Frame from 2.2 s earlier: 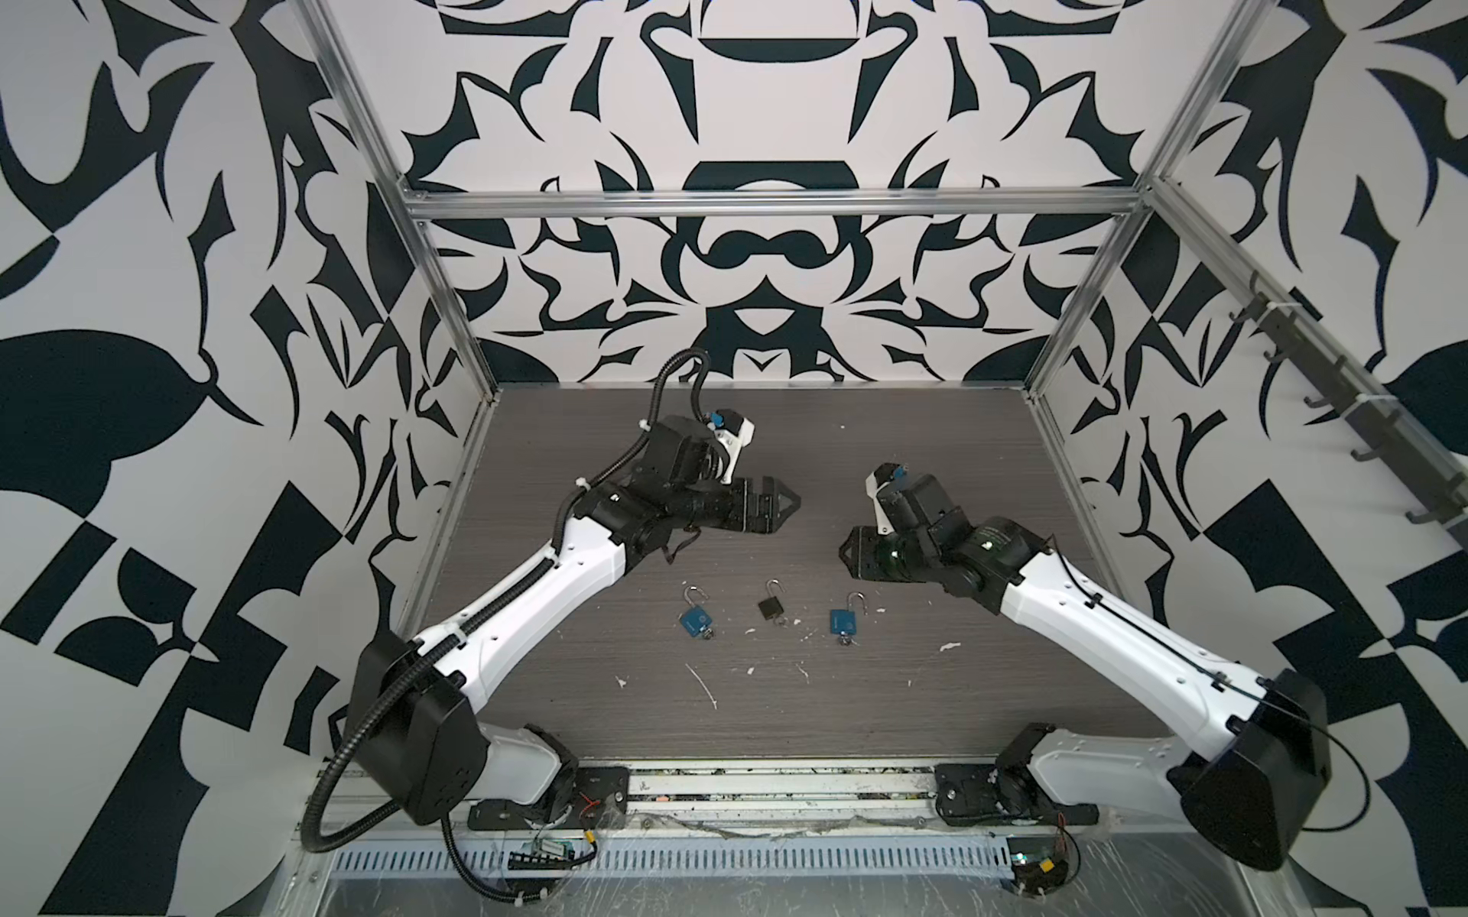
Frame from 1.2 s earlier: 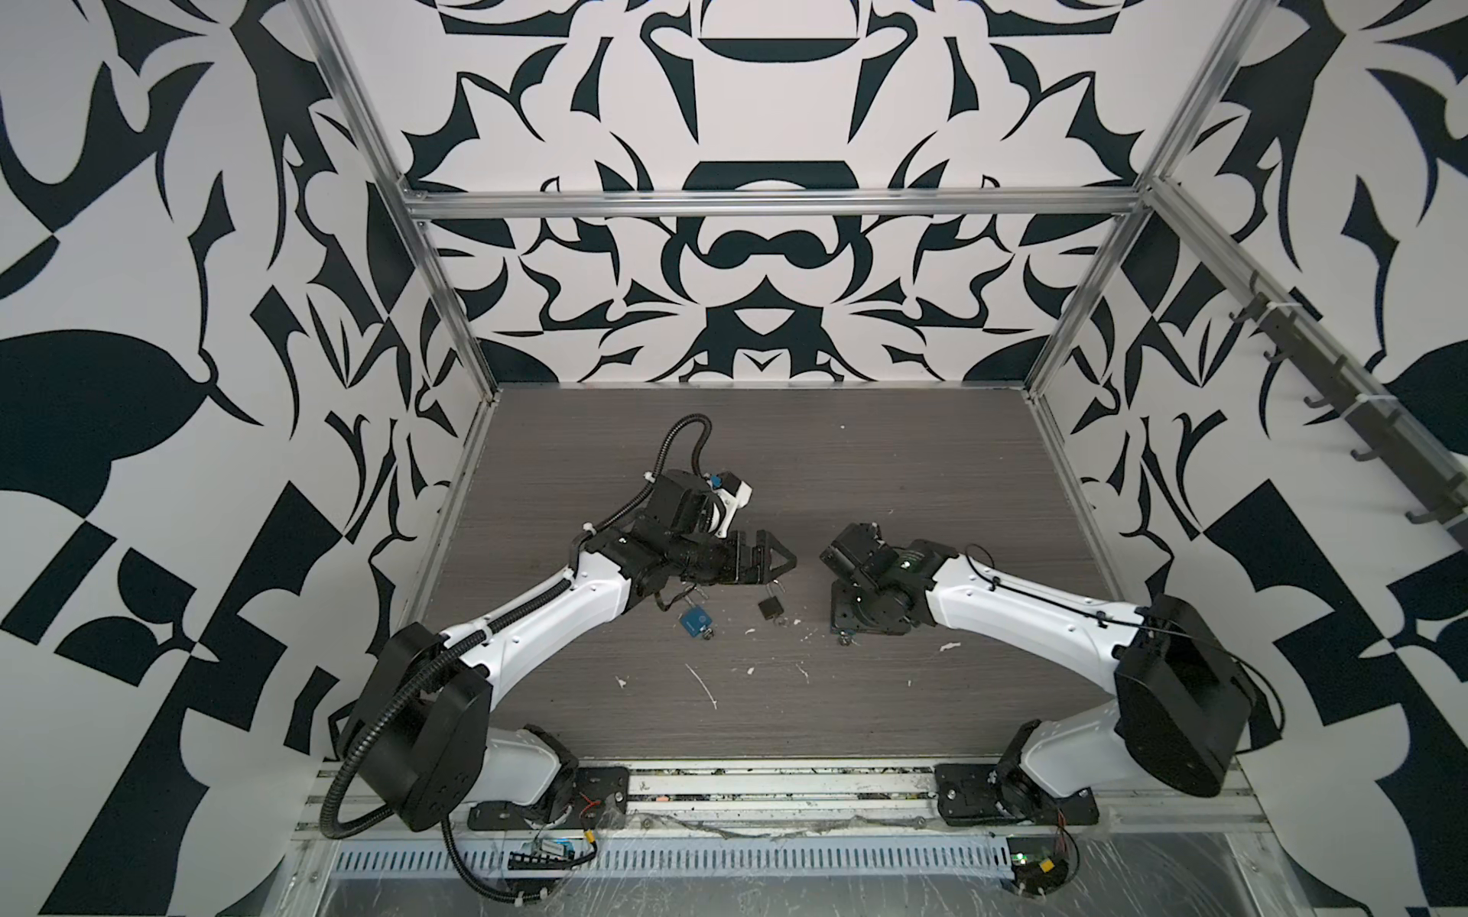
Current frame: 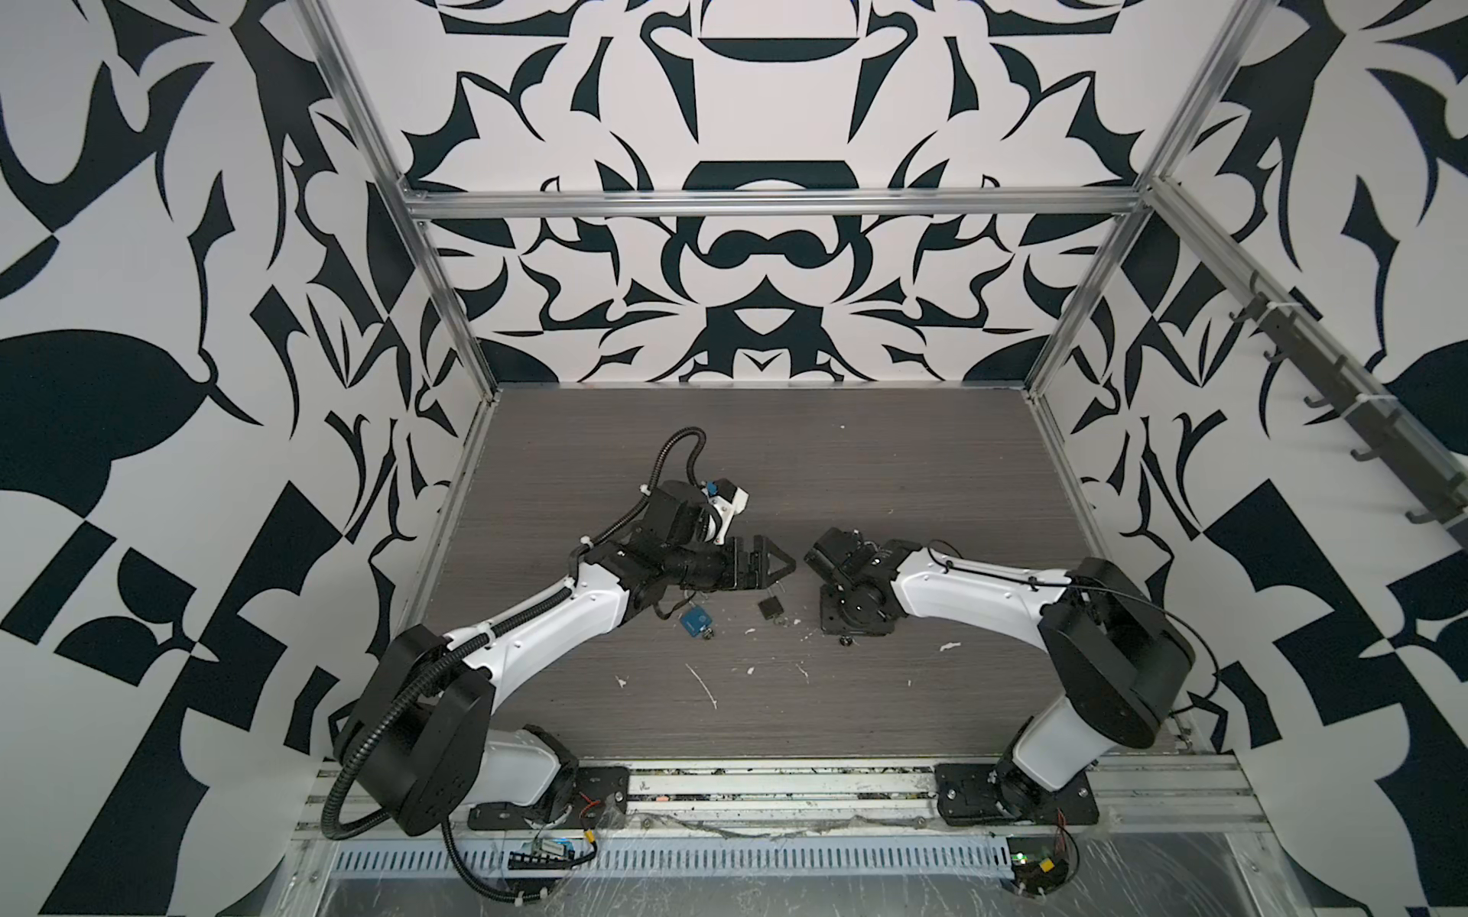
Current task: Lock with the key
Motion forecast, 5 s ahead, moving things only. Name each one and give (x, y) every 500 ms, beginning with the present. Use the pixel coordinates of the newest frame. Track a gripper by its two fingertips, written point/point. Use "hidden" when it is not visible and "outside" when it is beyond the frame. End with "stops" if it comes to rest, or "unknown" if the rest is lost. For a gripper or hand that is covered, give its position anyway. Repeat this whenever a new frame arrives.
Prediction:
blue padlock: hidden hidden hidden hidden (801, 592) (793, 594) (790, 594) (787, 591) (766, 523) (767, 491) (772, 480)
small silver key: (846, 640) (851, 642) (856, 644) hidden hidden hidden hidden hidden (780, 525) (782, 514) hidden
robot's left gripper: (752, 570)/(793, 565) (750, 575)/(791, 570) (751, 577)/(790, 571) (743, 569)/(774, 559) (753, 575)/(779, 565) (781, 571)/(802, 564) (797, 574)/(802, 573) (796, 568)/(798, 567) (759, 493)/(761, 491) (762, 469)/(763, 466) (769, 462)/(769, 458)
robot's right gripper: (831, 621)/(857, 623) (836, 625)/(859, 626) (840, 625)/(861, 624) (813, 598)/(832, 592) (789, 603)/(806, 594) (779, 603)/(796, 594) (777, 604)/(793, 595) (771, 599)/(792, 588) (781, 545)/(806, 527) (777, 506)/(799, 488) (781, 492)/(794, 482)

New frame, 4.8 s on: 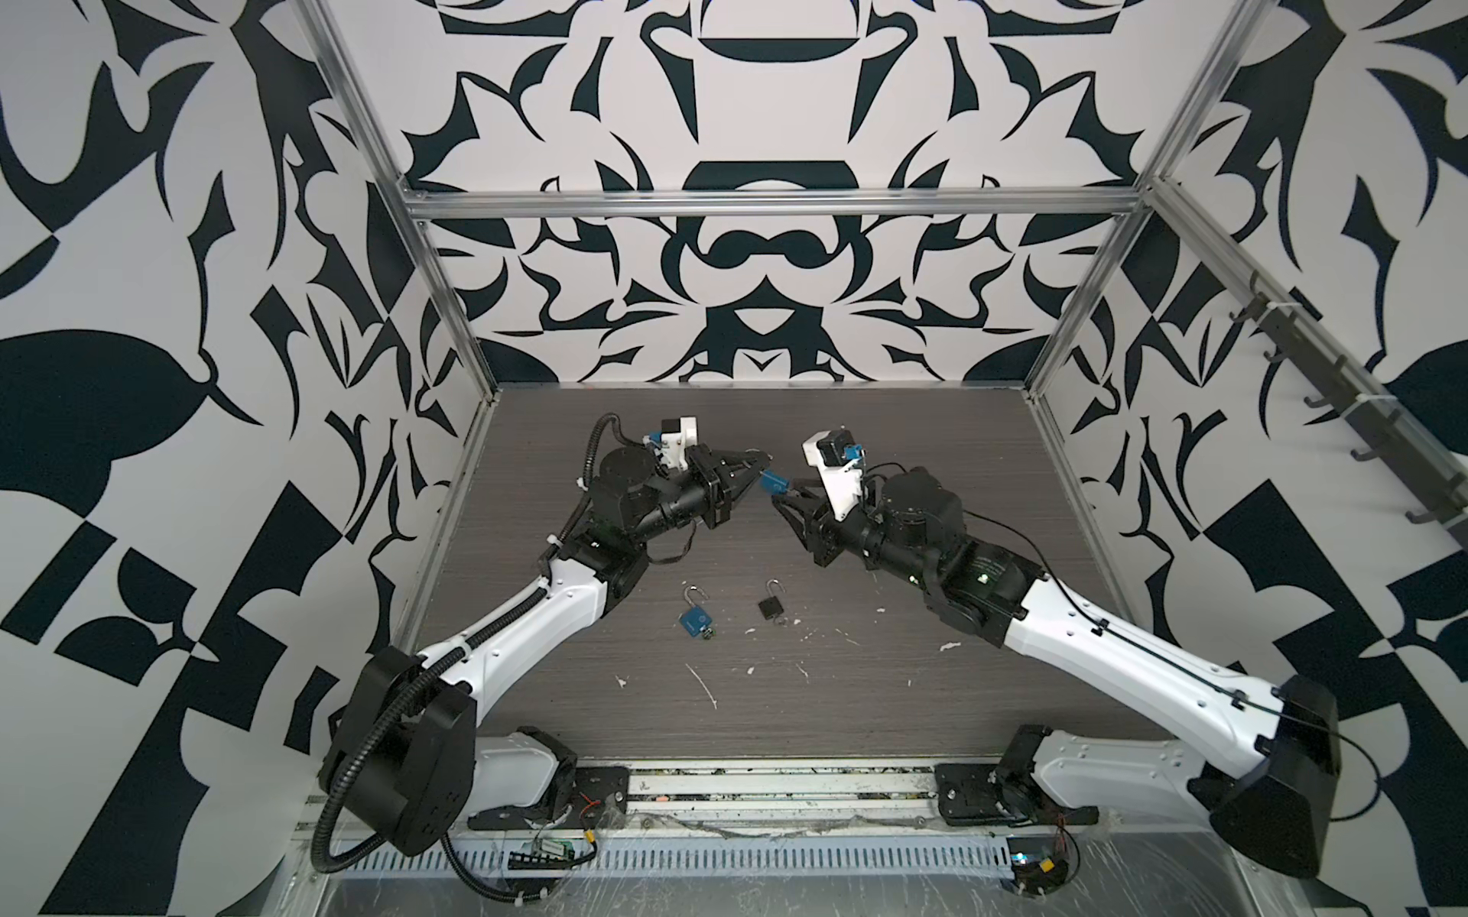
blue padlock: (771, 481) (774, 478) (776, 478) (777, 479) (776, 479) (799, 471) (801, 476) (790, 479) stops
robot's right gripper: (774, 498)/(792, 484) (777, 494)/(790, 485) (771, 499)/(783, 491) (775, 494)/(786, 487) (779, 490)/(785, 486) (800, 482)/(805, 480) (804, 486)/(806, 491) (800, 479)/(801, 484) stops

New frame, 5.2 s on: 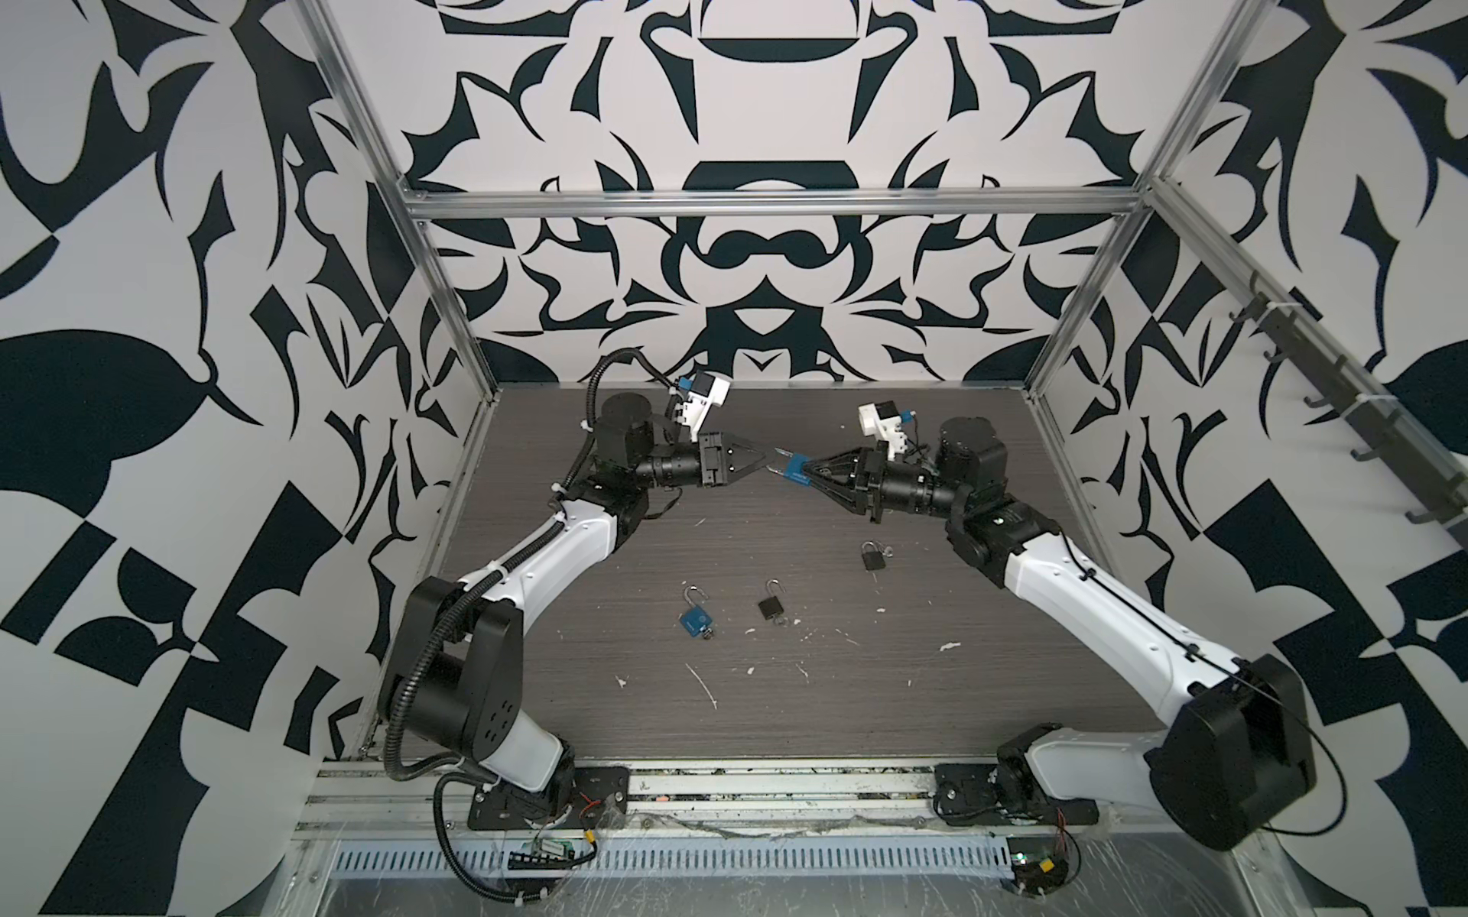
robot's left gripper: (775, 456)/(776, 456) (769, 473)/(770, 472) (760, 485)/(762, 485) (765, 492)/(767, 492) (770, 493)/(772, 493) (766, 486)/(768, 485) (764, 484)/(766, 484) (761, 487)/(763, 486) (739, 488)/(757, 485) (748, 482)/(759, 479) (771, 496)/(777, 490)
robot's right gripper: (803, 470)/(804, 474) (802, 482)/(804, 485) (800, 487)/(801, 488) (802, 494)/(802, 495) (799, 495)/(800, 496) (788, 485)/(789, 487) (780, 486)/(781, 487) (777, 488)/(779, 489) (809, 488)/(812, 490) stops

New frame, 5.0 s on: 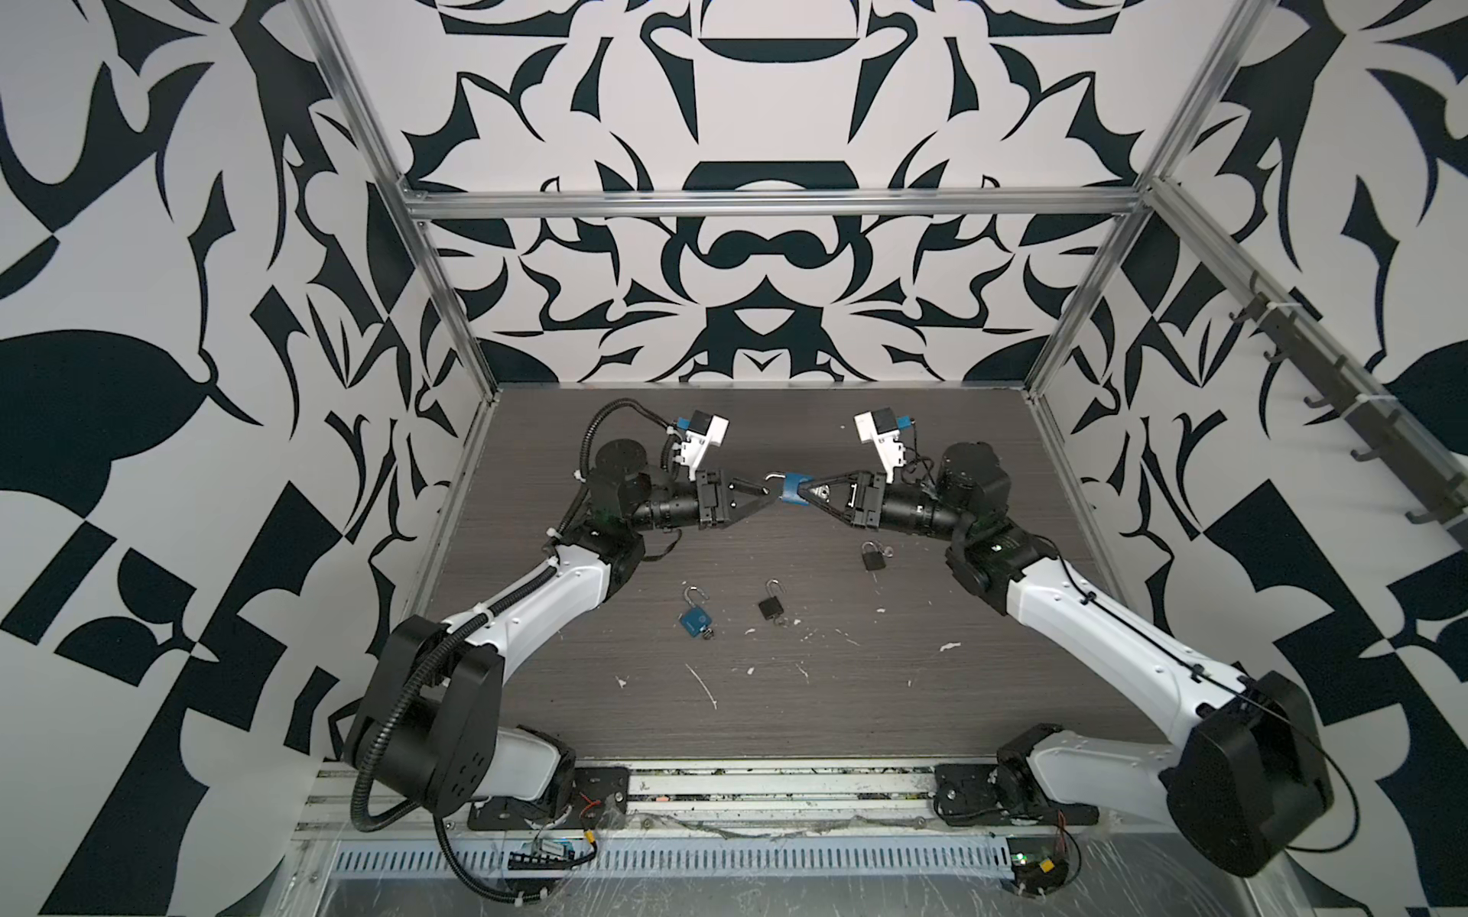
robot's right gripper: (800, 489)/(801, 490) (798, 491)/(800, 492) (797, 494)/(799, 495) (801, 492)/(802, 493) (814, 496)/(821, 500) (819, 492)/(824, 495) (816, 487)/(819, 489) (815, 484)/(816, 485) (815, 484)/(815, 485) (818, 485)/(819, 485) (830, 484)/(830, 484)

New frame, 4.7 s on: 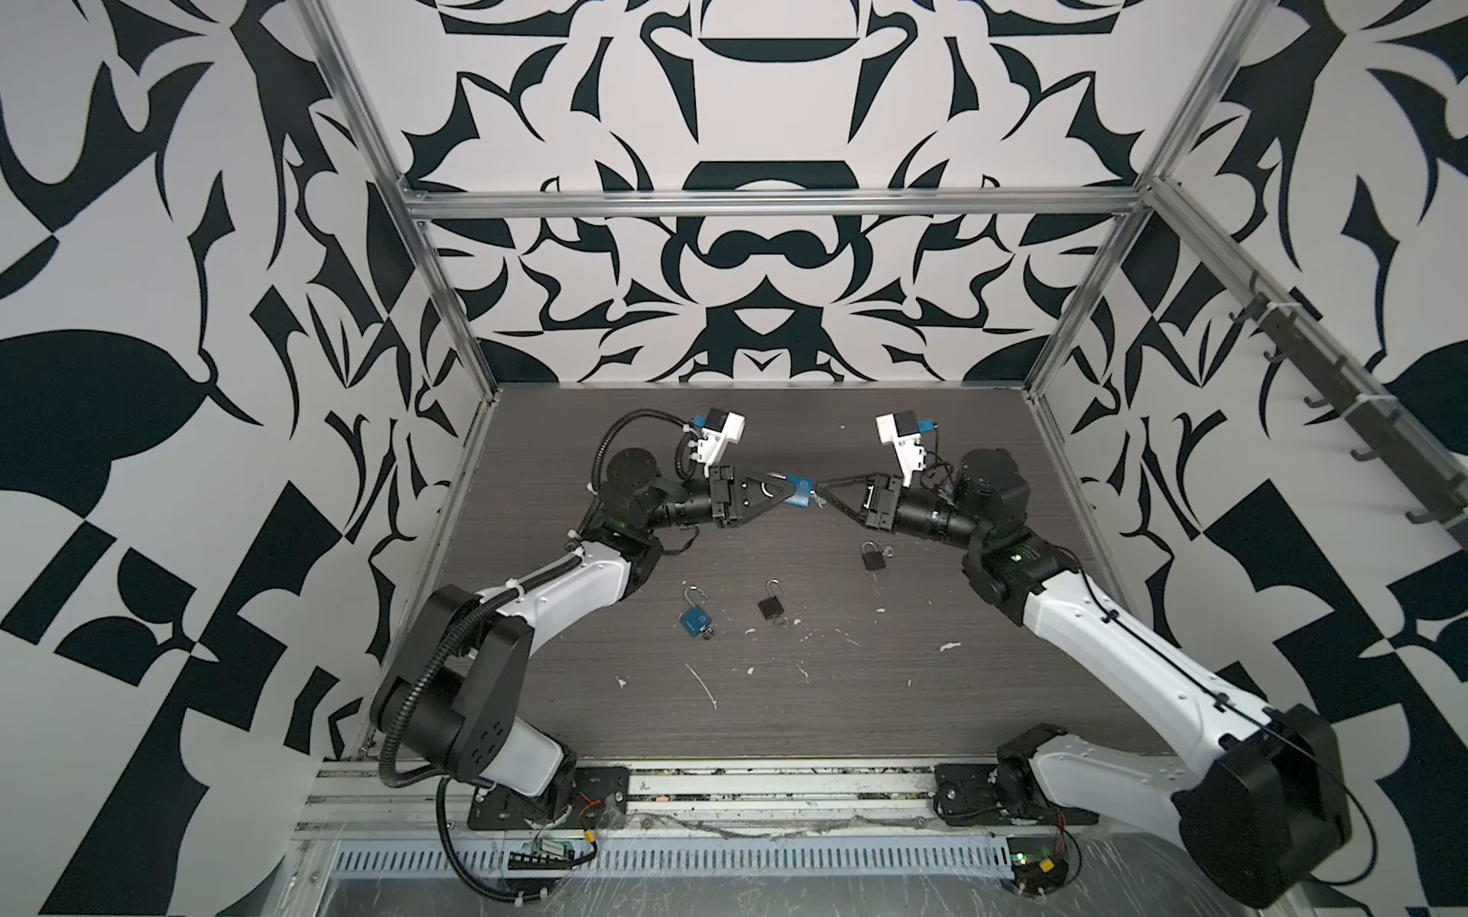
blue padlock: (794, 491) (778, 477) (798, 495) (808, 515) (817, 534) (819, 544) (817, 557) stops
small silver key: (817, 493) (826, 488) (851, 506) (877, 521) (884, 528) (865, 536) (847, 549) hidden hidden hidden hidden
robot's left gripper: (791, 489)/(792, 486) (777, 477)/(778, 475) (790, 503)/(792, 501) (806, 512)/(811, 511) (817, 531)/(822, 531) (820, 539)/(824, 539) (815, 556)/(820, 556) (816, 564)/(821, 564) (816, 559)/(826, 559) (808, 543)/(832, 547) (776, 478)/(817, 493)
robot's right gripper: (819, 486)/(819, 486) (837, 483)/(837, 483) (851, 501)/(851, 502) (882, 521)/(882, 521) (890, 523)/(890, 523) (870, 530)/(871, 531) (851, 548)/(851, 548) (839, 547)/(839, 547) (835, 543)/(837, 545) (839, 533)/(846, 540) (839, 525)/(849, 530)

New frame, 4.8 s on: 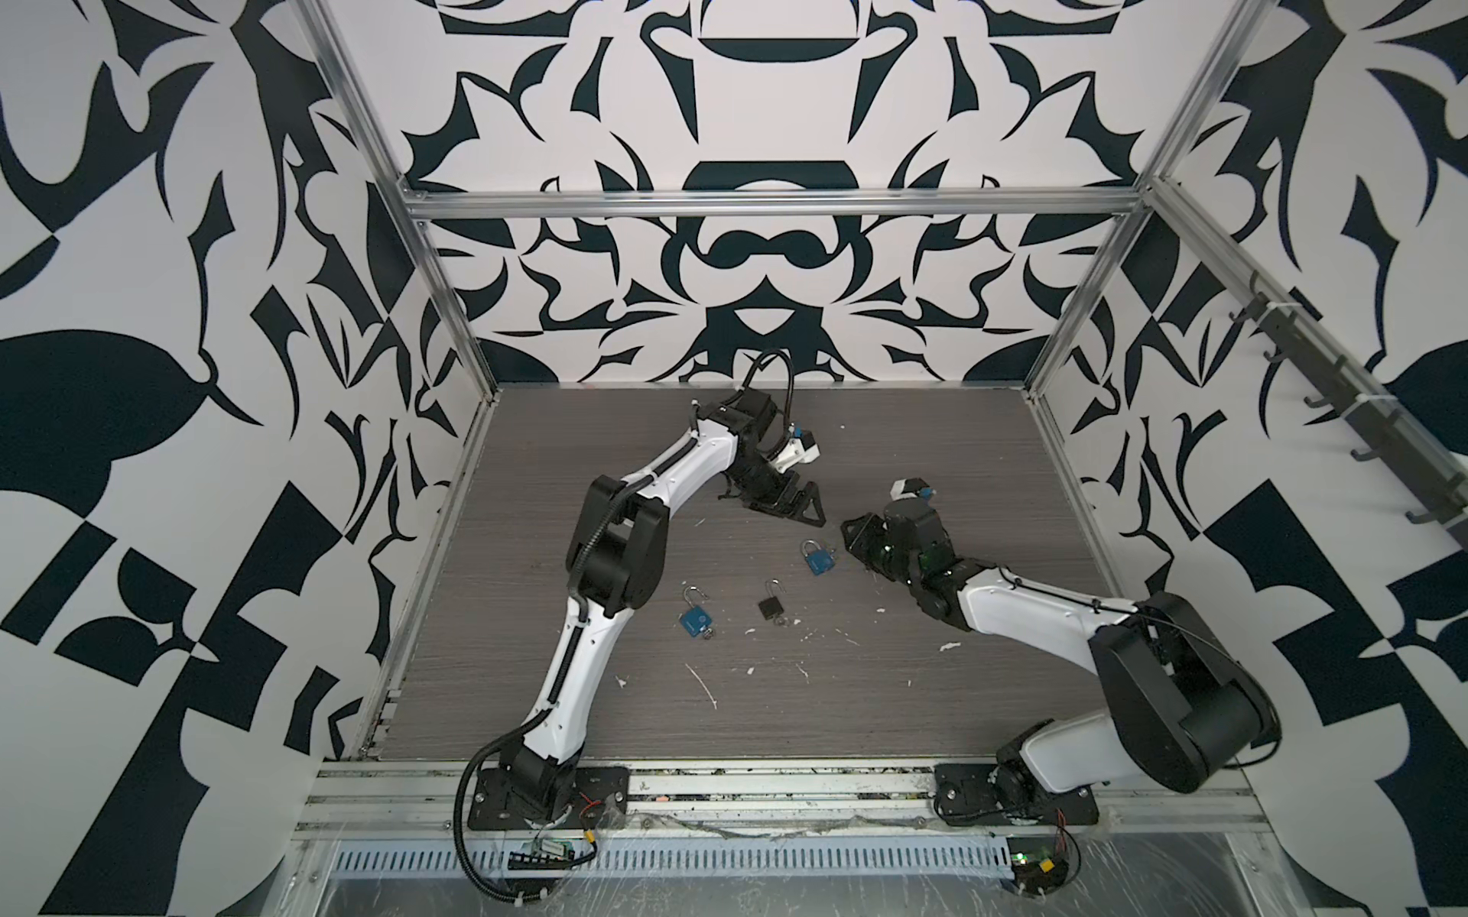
robot's left gripper: (788, 514)/(824, 523) (747, 500)/(792, 505) (725, 547)/(769, 552) (727, 577)/(767, 583) (720, 571)/(755, 568) (702, 561)/(735, 550) (702, 562)/(734, 551) (693, 570)/(721, 554) (689, 573)/(714, 554) stops
robot's right gripper: (843, 526)/(852, 532) (809, 532)/(826, 534) (780, 566)/(801, 563) (769, 600)/(798, 594) (765, 599)/(789, 594) (763, 608)/(784, 602) (763, 615)/(785, 608) (759, 613)/(782, 605) (759, 612)/(779, 605) (766, 614)/(782, 609) (755, 597)/(770, 590)

